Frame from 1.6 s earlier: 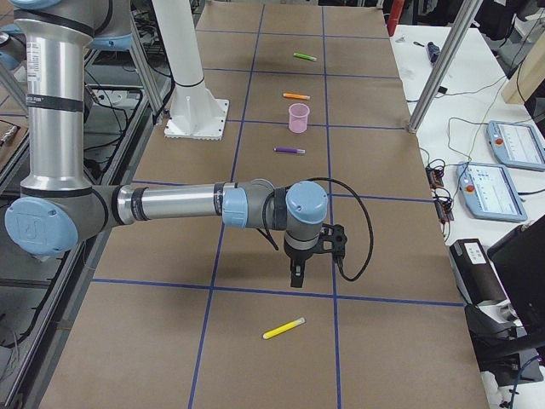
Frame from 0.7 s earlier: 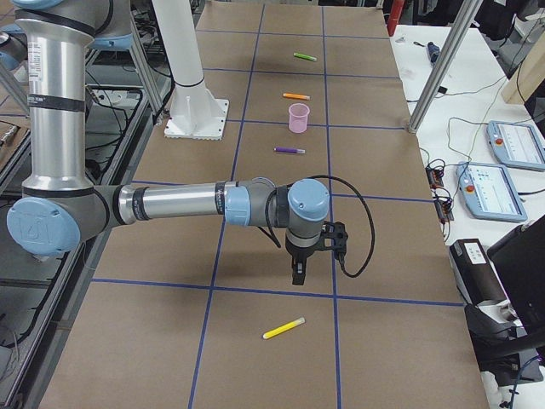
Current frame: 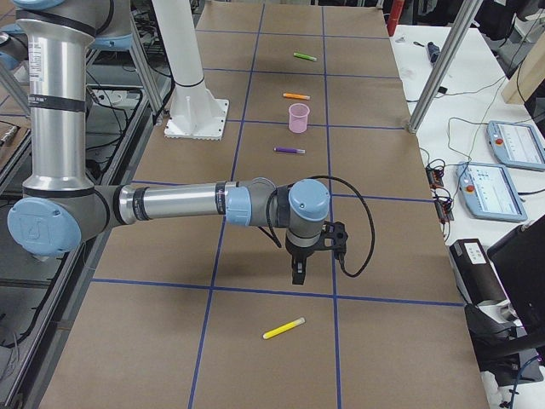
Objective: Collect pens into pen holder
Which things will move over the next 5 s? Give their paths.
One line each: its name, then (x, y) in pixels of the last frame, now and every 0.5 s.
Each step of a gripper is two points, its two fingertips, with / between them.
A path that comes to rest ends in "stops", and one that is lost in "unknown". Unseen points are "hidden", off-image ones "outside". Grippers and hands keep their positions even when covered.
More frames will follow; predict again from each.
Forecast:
robot's left gripper: (318, 2)/(313, 6) (313, 17)/(307, 21) (312, 25)/(307, 29) (314, 33)/(308, 39) (313, 43)/(308, 49) (311, 49)/(306, 54) (312, 51)/(307, 58) (311, 54)/(306, 61) (310, 56)/(306, 61) stops

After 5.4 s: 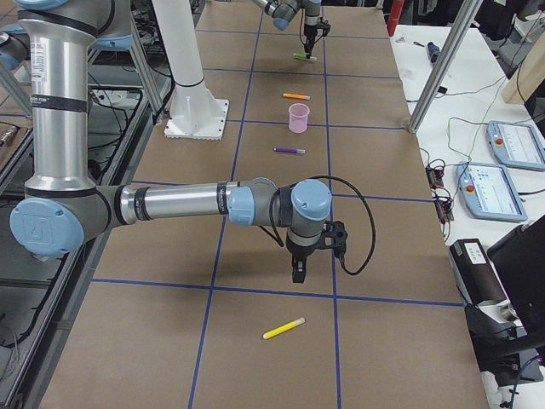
green marker pen: (305, 57) (313, 55) (321, 53) (330, 51) (330, 54) stops
robot's left gripper: (308, 59)/(307, 60) (311, 56)/(311, 57) (324, 55)/(323, 56) (334, 52)/(334, 53) (335, 56)/(335, 57) stops
robot's right gripper: (296, 248)/(296, 277) (301, 244)/(302, 272) (301, 270)/(302, 299) (299, 284)/(301, 313) (298, 291)/(306, 320) (299, 299)/(310, 327) (292, 309)/(303, 337) (291, 311)/(300, 333) (288, 315)/(295, 333) (289, 319)/(293, 331) (289, 321)/(293, 330)

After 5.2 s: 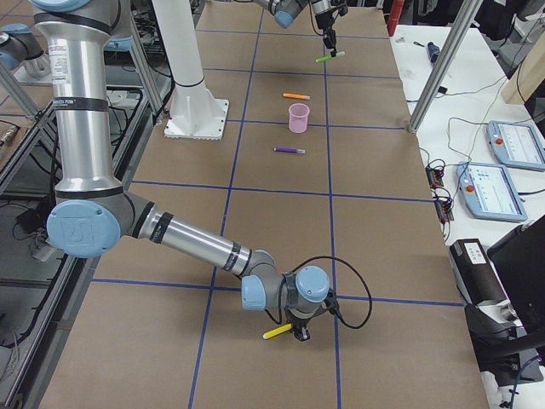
green marker pen: (330, 57) (330, 60) (330, 63) (325, 71) (317, 83) (309, 95) (308, 101) (307, 105) (303, 110) (300, 115) hidden
yellow marker pen: (284, 328) (295, 317) (306, 306) (314, 296) (321, 285) (328, 274) (331, 268) (336, 254) (344, 233) (352, 210) (350, 185)
robot's left gripper: (334, 58)/(334, 58) (334, 57)/(334, 58) (335, 58)/(334, 59) (328, 69)/(327, 70) (312, 84)/(311, 85) (311, 95)/(310, 96) (313, 99)/(312, 100) (311, 102)/(310, 103) (309, 97)/(304, 101) (308, 94)/(302, 99) (313, 84)/(308, 91)
robot's right gripper: (289, 321)/(293, 330) (291, 324)/(293, 329) (305, 309)/(307, 314) (325, 284)/(328, 289) (332, 272)/(334, 277) (336, 266)/(338, 271) (338, 261)/(341, 266) (340, 253)/(342, 258) (345, 240)/(348, 244) (358, 204)/(360, 209) (365, 173)/(368, 177)

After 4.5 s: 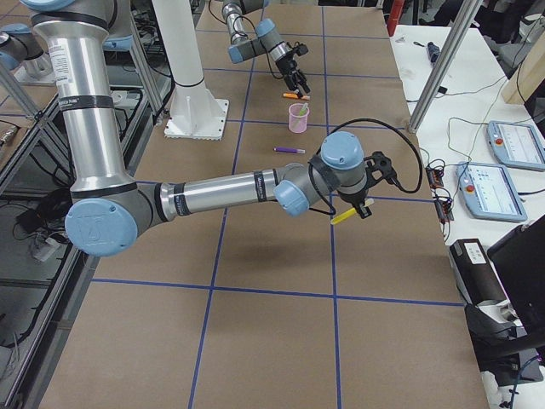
yellow marker pen: (352, 211) (350, 186) (349, 160) (346, 138) (338, 124) (331, 111) (327, 107) (325, 105) (322, 103) stops
robot's left gripper: (308, 94)/(301, 99) (313, 85)/(308, 91) (312, 80)/(308, 87) (307, 80)/(304, 88) (307, 83)/(304, 92) (307, 85)/(305, 95) (307, 90)/(305, 100) (306, 93)/(304, 101) stops
robot's right gripper: (357, 206)/(360, 210) (365, 174)/(368, 178) (361, 151)/(363, 155) (349, 132)/(351, 135) (340, 117)/(342, 120) (334, 106)/(336, 109) (328, 102)/(331, 105) (326, 100)/(328, 102) (324, 98)/(327, 101) (323, 97)/(325, 100) (320, 96)/(322, 99)

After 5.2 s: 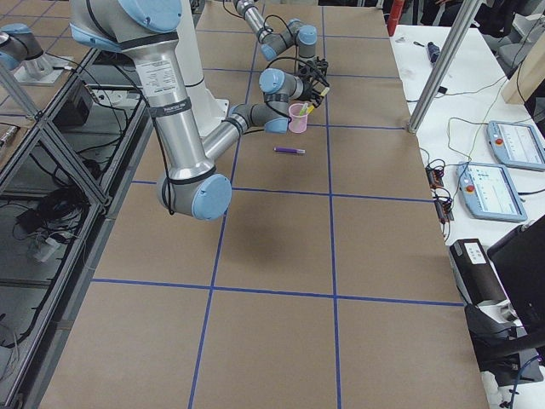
yellow marker pen: (318, 101) (318, 101) (318, 99) (318, 98) (317, 97) (314, 94) (310, 98) (307, 102) (304, 106) (301, 113) (299, 118)
orange marker pen: hidden hidden hidden hidden hidden hidden hidden hidden (318, 67) (324, 57) (330, 49)
robot's left gripper: (305, 95)/(303, 101) (303, 96)/(302, 101) (302, 97)/(301, 101) (301, 98)/(300, 100) (303, 95)/(303, 97) (308, 90)/(308, 92) (312, 87)/(311, 89) (317, 78)/(317, 80) (320, 72)/(320, 74) (329, 59)/(329, 60) (337, 47)/(337, 48)
robot's right gripper: (320, 95)/(322, 98) (319, 95)/(322, 98) (319, 94)/(322, 97) (320, 93)/(322, 96) (319, 89)/(321, 92) (315, 89)/(317, 92) (311, 95)/(313, 97) (308, 98)/(310, 100) (307, 96)/(310, 100) (302, 87)/(313, 101) (308, 99)/(317, 114)

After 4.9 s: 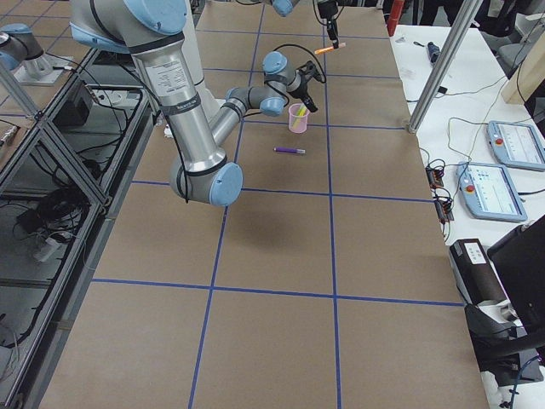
orange marker pen: (330, 49) (330, 51) (330, 53) (321, 68) hidden hidden hidden hidden hidden hidden hidden
robot's left gripper: (336, 49)/(336, 51) (341, 42)/(341, 43) (339, 49)/(339, 50) (328, 64)/(328, 65) (321, 77)/(320, 78) (322, 80)/(322, 81) (325, 86)/(324, 87) (323, 92)/(322, 93) (317, 96)/(317, 97) (311, 102)/(310, 103) (311, 98)/(309, 100)
robot's right gripper: (306, 95)/(315, 109) (311, 116)/(315, 133) (312, 132)/(311, 148) (308, 137)/(306, 152) (305, 139)/(303, 154) (305, 138)/(303, 154) (305, 140)/(304, 155) (305, 139)/(304, 155) (303, 139)/(302, 155) stops

